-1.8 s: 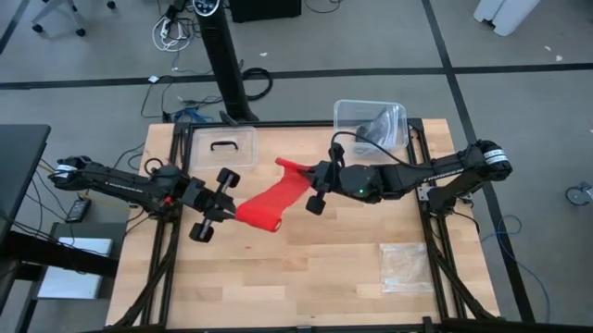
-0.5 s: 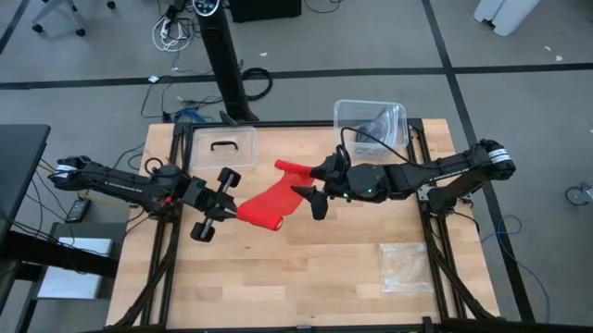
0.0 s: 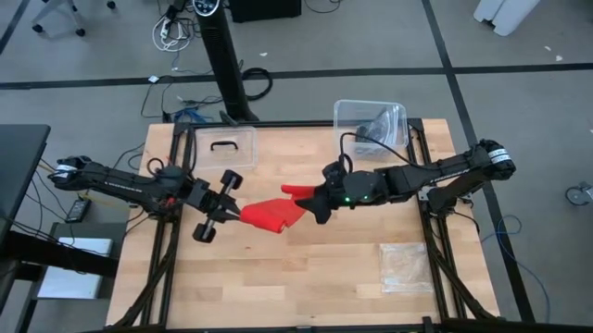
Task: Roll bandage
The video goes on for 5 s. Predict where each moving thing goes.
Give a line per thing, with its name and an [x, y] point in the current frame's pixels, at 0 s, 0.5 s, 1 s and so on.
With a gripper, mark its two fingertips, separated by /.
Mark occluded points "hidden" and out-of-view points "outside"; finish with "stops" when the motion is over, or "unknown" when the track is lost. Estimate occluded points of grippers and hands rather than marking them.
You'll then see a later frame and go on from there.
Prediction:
red bandage roll: [275, 212] [280, 218] [281, 230] [282, 241] [283, 248] [284, 247] [284, 247] [285, 233] [286, 215] [290, 201] [292, 194]
robot's left gripper: [245, 219]/[245, 219] [251, 228]/[251, 228] [260, 249]/[260, 249] [256, 260]/[256, 260] [255, 262]/[255, 262] [253, 263]/[253, 263] [261, 238]/[261, 238] [262, 218]/[262, 218] [260, 213]/[260, 213] [263, 186]/[263, 186] [269, 161]/[269, 161]
robot's right gripper: [296, 203]/[304, 194] [305, 206]/[317, 200] [304, 218]/[312, 205] [305, 224]/[310, 211] [302, 233]/[306, 220] [313, 241]/[317, 226] [314, 248]/[317, 231] [305, 247]/[308, 231] [302, 233]/[305, 223] [305, 238]/[305, 238] [304, 253]/[304, 253]

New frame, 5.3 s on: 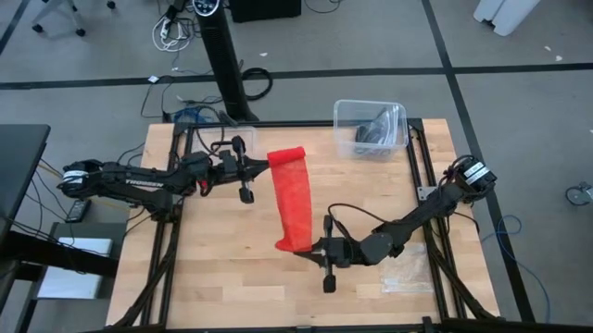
red bandage roll: [292, 195] [287, 187] [286, 190] [284, 196] [285, 210] [285, 209] [281, 226] [278, 230] [278, 226] [276, 222] [279, 216]
robot's left gripper: [273, 163]/[273, 163] [270, 176]/[270, 176] [269, 212]/[269, 212] [265, 231]/[265, 231] [263, 232]/[263, 232] [261, 232]/[261, 232] [261, 234]/[261, 234] [257, 230]/[257, 230] [259, 228]/[259, 228] [258, 225]/[258, 225] [255, 217]/[255, 217]
robot's right gripper: [293, 252]/[293, 252] [289, 212]/[289, 212] [285, 160]/[285, 160] [286, 156]/[286, 156] [293, 180]/[294, 177] [292, 193]/[297, 179] [294, 205]/[300, 186] [319, 222]/[326, 206] [299, 237]/[303, 217] [297, 217]/[297, 216] [303, 222]/[303, 222]

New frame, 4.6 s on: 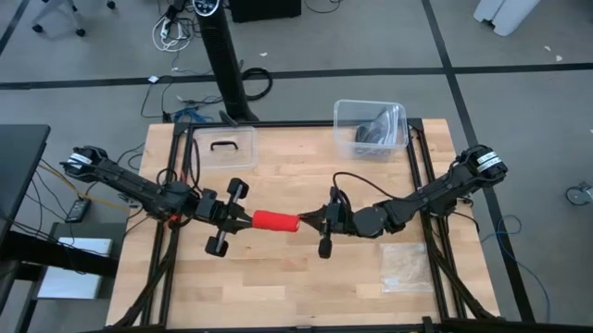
red bandage roll: [275, 221] [281, 215] [286, 209] [290, 204] [292, 205] [294, 208] [295, 211] [294, 219] [298, 237] stops
robot's left gripper: [257, 224]/[257, 224] [257, 212]/[257, 212] [269, 192]/[269, 192] [276, 198]/[276, 198] [277, 216]/[277, 216] [279, 229]/[279, 229] [277, 236]/[277, 236] [278, 236]/[278, 236] [277, 241]/[277, 241] stops
robot's right gripper: [298, 218]/[298, 217] [303, 224]/[303, 224] [304, 234]/[304, 234] [297, 223]/[297, 223] [303, 192]/[303, 191] [296, 193]/[300, 182] [294, 192]/[301, 178] [291, 205]/[296, 192] [290, 202]/[294, 191] [301, 218]/[303, 201] [327, 254]/[328, 235]

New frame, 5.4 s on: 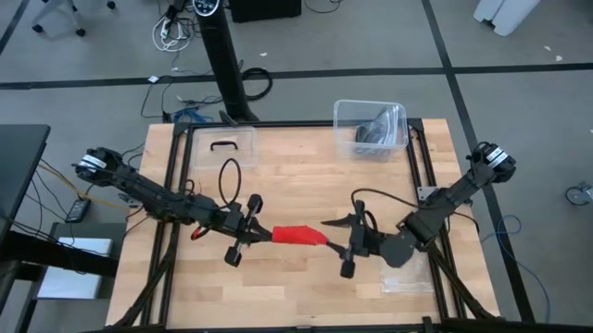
red bandage roll: [298, 235] [297, 229] [290, 221] [283, 212] [294, 197] [296, 194] [296, 194] [286, 203] [266, 211] [248, 209] [237, 209]
robot's left gripper: [276, 239]/[276, 239] [273, 242]/[273, 242] [263, 248]/[263, 248] [260, 223]/[260, 223] [275, 199]/[275, 199] [282, 200]/[282, 200] [284, 209]/[284, 209] [284, 223]/[284, 223] [284, 224]/[284, 224] [279, 221]/[279, 221] [249, 200]/[249, 200]
robot's right gripper: [318, 240]/[321, 224] [316, 204]/[316, 204] [303, 183]/[303, 183] [301, 211]/[301, 211] [301, 219]/[301, 219] [298, 207]/[298, 207] [295, 198]/[297, 193] [295, 196]/[297, 187] [294, 198]/[295, 190] [300, 214]/[302, 205] [286, 219]/[287, 213]

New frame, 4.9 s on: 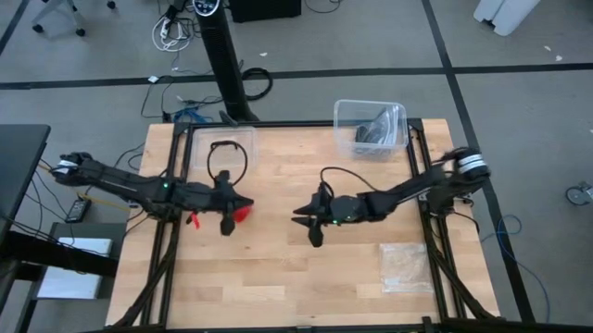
red bandage roll: [237, 209] [237, 207] [241, 209] [249, 211] [250, 212] [253, 214] [257, 216] [260, 220] [266, 214] [276, 202] [280, 194]
robot's left gripper: [253, 202]/[253, 202] [226, 189]/[226, 189] [229, 199]/[229, 199] [239, 206]/[239, 207] [243, 200]/[245, 204] [244, 200]/[246, 203] [250, 206]/[252, 209] [257, 208]/[257, 210] [262, 208]/[262, 208] [269, 192]/[269, 192] [267, 181]/[267, 181]
robot's right gripper: [292, 220]/[293, 213] [277, 215]/[278, 210] [277, 216]/[278, 213] [278, 220]/[278, 216] [278, 224]/[278, 220] [278, 221]/[279, 217] [279, 220]/[280, 214] [280, 219]/[283, 212] [280, 220]/[283, 212] [287, 216]/[291, 205] [296, 207]/[303, 195]

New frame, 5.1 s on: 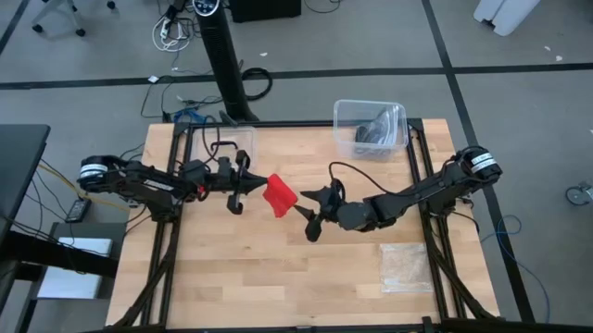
red bandage roll: [279, 194] [283, 190] [285, 186] [293, 208] [298, 225] [299, 222] [299, 219] [299, 219] [299, 219] [301, 214] [303, 204]
robot's left gripper: [267, 181]/[267, 181] [269, 178]/[269, 178] [270, 179]/[270, 179] [269, 181]/[269, 181] [279, 199]/[278, 202] [284, 201]/[281, 208] [283, 204]/[279, 213] [288, 206]/[284, 215] [288, 209]/[287, 212] [290, 202]/[290, 202] [289, 192]/[289, 192]
robot's right gripper: [294, 207]/[300, 195] [288, 200]/[295, 187] [292, 192]/[293, 189] [304, 207]/[305, 204] [307, 222]/[307, 218] [307, 218]/[307, 214] [307, 218]/[307, 215] [307, 218]/[307, 215] [306, 218]/[306, 214] [313, 213]/[314, 202] [320, 226]/[324, 210]

